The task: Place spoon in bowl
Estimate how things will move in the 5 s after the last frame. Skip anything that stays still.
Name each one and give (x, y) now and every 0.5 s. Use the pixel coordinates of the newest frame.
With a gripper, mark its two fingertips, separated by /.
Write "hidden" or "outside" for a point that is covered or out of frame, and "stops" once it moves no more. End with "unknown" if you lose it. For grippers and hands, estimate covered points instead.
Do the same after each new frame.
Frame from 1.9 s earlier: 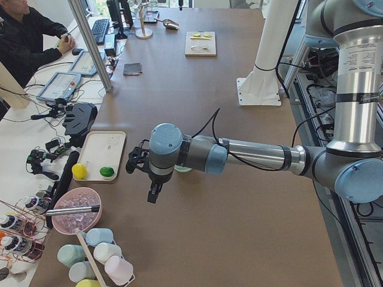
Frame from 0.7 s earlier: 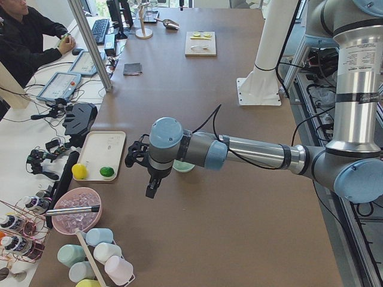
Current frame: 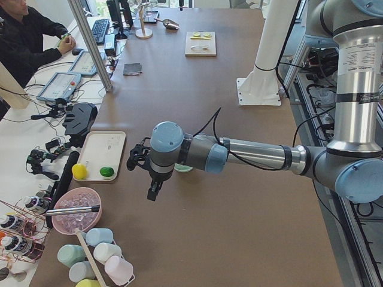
robot's left gripper: (153, 196)/(162, 176) (157, 193)/(166, 173) (161, 180)/(167, 160) (167, 176)/(171, 159) (172, 175)/(176, 158) (176, 175)/(180, 159) (179, 176)/(183, 162) (182, 170)/(182, 169) (179, 156)/(179, 155) (162, 127)/(162, 127) (168, 106)/(168, 105)

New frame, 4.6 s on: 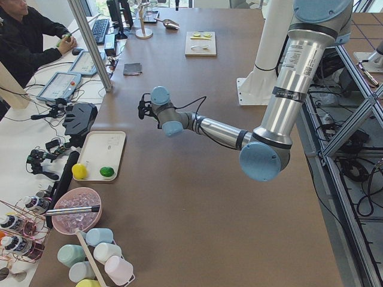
robot's left gripper: (161, 124)/(161, 123) (170, 103)/(170, 102) (181, 92)/(181, 91) (184, 93)/(184, 92) (185, 96)/(185, 92) (178, 95)/(179, 84) (164, 102)/(166, 91) (159, 105)/(162, 93) stops
robot's right gripper: (177, 11)/(177, 7) (177, 12)/(177, 8) (176, 13)/(176, 10) (176, 13)/(176, 10) (175, 13)/(176, 10) (172, 15)/(173, 12) (176, 27)/(177, 23) (186, 38)/(187, 33) (194, 45)/(194, 40) (195, 48)/(195, 44) (194, 49)/(195, 46)

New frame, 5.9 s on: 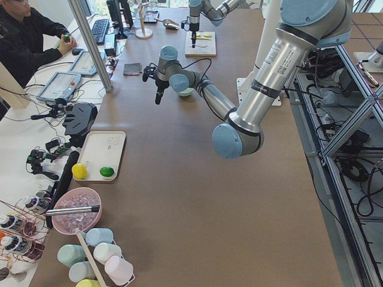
white spoon: (200, 46) (191, 46) (183, 45) (182, 59) (181, 70) (178, 76) (175, 80) (177, 83) (179, 85) stops
robot's left gripper: (157, 104)/(161, 93) (156, 105)/(160, 93) (153, 109)/(157, 97) (153, 111)/(156, 100) (151, 115)/(155, 103) (148, 123)/(151, 110) (146, 125)/(150, 112) (145, 127)/(148, 113) (144, 128)/(147, 114) (142, 126)/(146, 113) (138, 131)/(141, 118)
robot's right gripper: (193, 48)/(193, 47) (183, 44)/(183, 43) (174, 46)/(175, 45) (171, 59)/(172, 58) (174, 68)/(175, 67) (170, 72)/(171, 71) (166, 75)/(168, 74) (168, 78)/(170, 77) (169, 80)/(174, 76) (167, 69)/(173, 63) (165, 52)/(168, 46)

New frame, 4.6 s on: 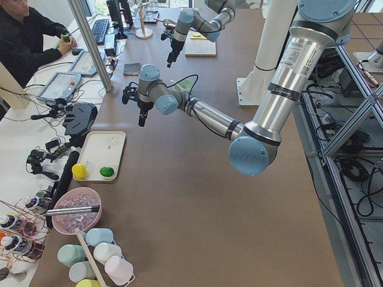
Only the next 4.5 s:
robot's left gripper: (141, 126)/(145, 112) (137, 133)/(141, 119) (133, 144)/(137, 130) (126, 164)/(134, 149) (132, 183)/(141, 166) (160, 203)/(165, 183) (164, 208)/(169, 187) stops
robot's right gripper: (167, 66)/(172, 61) (165, 50)/(167, 44) (164, 42)/(167, 35) (170, 20)/(170, 11) (181, 11)/(181, 3) (191, 13)/(190, 8) (190, 8)/(190, 4) (191, 4)/outside stops

